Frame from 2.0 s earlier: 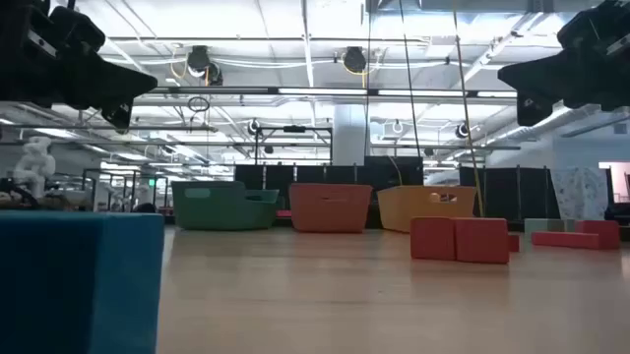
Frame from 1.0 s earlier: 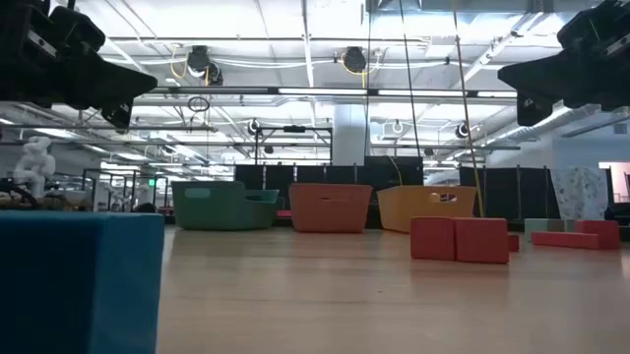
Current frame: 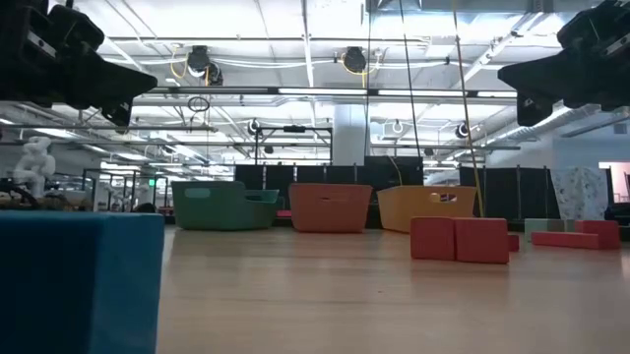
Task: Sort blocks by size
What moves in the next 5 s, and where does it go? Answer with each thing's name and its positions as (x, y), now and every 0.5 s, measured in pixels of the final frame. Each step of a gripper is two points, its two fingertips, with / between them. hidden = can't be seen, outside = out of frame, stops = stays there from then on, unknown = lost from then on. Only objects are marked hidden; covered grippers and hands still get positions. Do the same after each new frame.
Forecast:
robot's left gripper: (156, 85)/(155, 84) (162, 85)/(161, 84) (169, 95)/(166, 88) (184, 88)/(185, 80) (178, 125)/(187, 119) (158, 167)/(171, 166) (142, 183)/(154, 185) (117, 193)/(139, 195) (117, 209)/(140, 213) (110, 228)/(129, 235) (117, 232)/(126, 234)
robot's right gripper: (500, 73)/(500, 73) (495, 71)/(495, 71) (486, 79)/(483, 87) (476, 75)/(474, 87) (457, 98)/(458, 109) (444, 108)/(445, 115) (432, 107)/(434, 113) (422, 128)/(425, 135) (420, 124)/(423, 135) (421, 122)/(423, 134) (419, 116)/(421, 128)

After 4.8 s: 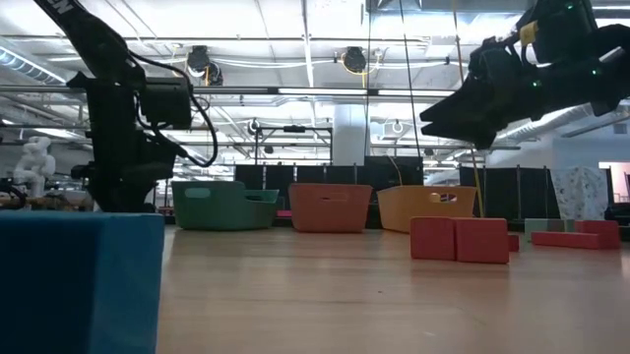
robot's left gripper: (116, 231)/(128, 234) (121, 227)/(131, 228) (142, 189)/(153, 187) (193, 148)/(203, 145) (221, 178)/(230, 178) (225, 201)/(235, 202) (215, 198)/(226, 201) (204, 196)/(216, 200) (207, 186)/(218, 189) (218, 144)/(226, 146) (200, 117)/(206, 115)
robot's right gripper: (419, 117)/(421, 129) (419, 115)/(421, 127) (419, 117)/(421, 129) (419, 115)/(421, 127) (417, 112)/(420, 124) (417, 116)/(421, 127) (420, 126)/(423, 136) (421, 129)/(424, 139) stops

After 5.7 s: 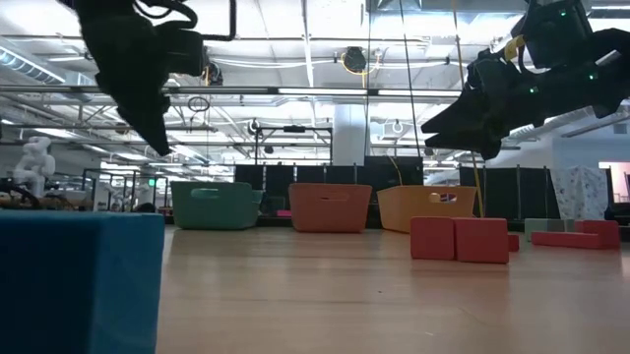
orange block: hidden hidden hidden hidden (145, 211) (182, 167) (205, 154) (211, 168) (210, 174) hidden hidden
robot's left gripper: (165, 156)/(162, 147) (133, 186)/(119, 181) (124, 237)/(110, 243) (127, 239)/(114, 245) (145, 231)/(143, 233) (196, 162)/(197, 163) (201, 159)/(206, 160) (213, 176)/(218, 177) (210, 176)/(217, 179) (200, 173)/(208, 176) (192, 150)/(199, 152)
robot's right gripper: (421, 130)/(425, 142) (423, 128)/(426, 141) (430, 131)/(431, 144) (430, 132)/(431, 145) (430, 133)/(431, 145) (432, 139)/(433, 150) (436, 152)/(438, 161) (437, 158)/(442, 165) (440, 164)/(445, 169) (439, 162)/(444, 168) (436, 155)/(440, 162)

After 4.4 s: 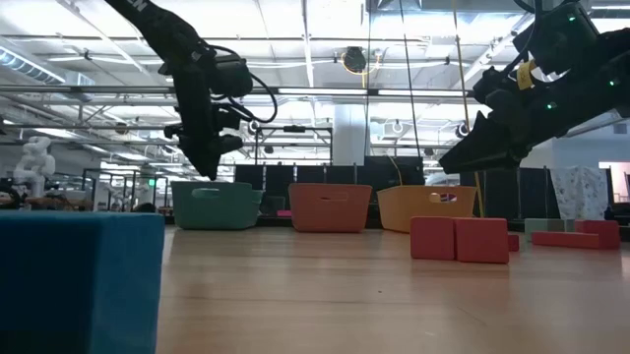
robot's left gripper: (204, 175)/(212, 179) (195, 154)/(202, 156) (169, 137)/(176, 138) (151, 126)/(157, 126) (101, 105)/(104, 97) (12, 79)/(22, 63) outside outside outside outside outside
robot's right gripper: (440, 163)/(444, 169) (436, 156)/(441, 163) (435, 154)/(440, 162) (435, 154)/(440, 162) (435, 153)/(440, 161) (436, 151)/(441, 162) (443, 152)/(446, 163) (439, 144)/(442, 157) stops

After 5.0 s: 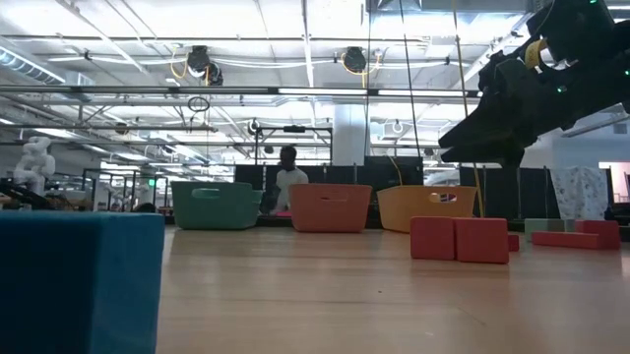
flat green block: hidden hidden hidden hidden hidden (147, 157) (195, 146) (226, 163) hidden hidden hidden
robot's left gripper: outside outside outside outside (54, 153)/(61, 154) (147, 162)/(155, 163) (206, 144)/(214, 143) (232, 159)/(242, 158) (233, 196)/(242, 197) (224, 214)/(235, 216) (227, 199)/(238, 201)

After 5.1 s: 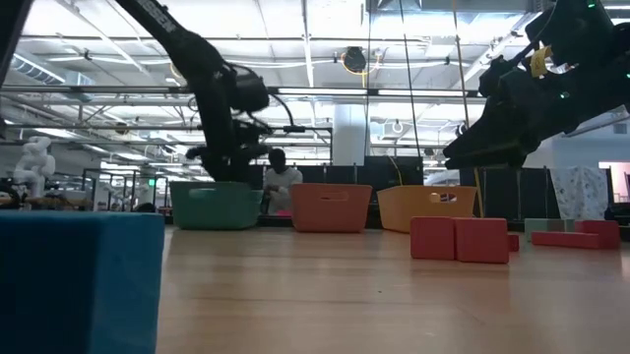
flat yellow block: hidden hidden hidden hidden hidden hidden hidden hidden hidden (228, 160) (241, 156)
robot's left gripper: (229, 190)/(240, 191) (222, 140)/(230, 137) (208, 123)/(204, 117) (175, 137)/(160, 127) (142, 182)/(111, 174) (110, 224)/(62, 224) (114, 259)/(46, 273) (115, 261)/(84, 268) (184, 198)/(176, 201) (221, 165)/(223, 167) (235, 158)/(241, 160)
robot's right gripper: (444, 154)/(446, 164) (443, 153)/(445, 163) (442, 152)/(445, 161) (441, 151)/(445, 162) (445, 151)/(445, 161) (445, 150)/(444, 161) (445, 150)/(444, 160) (442, 146)/(442, 157) (440, 141)/(441, 153) (441, 143)/(441, 155) (443, 169)/(443, 177)

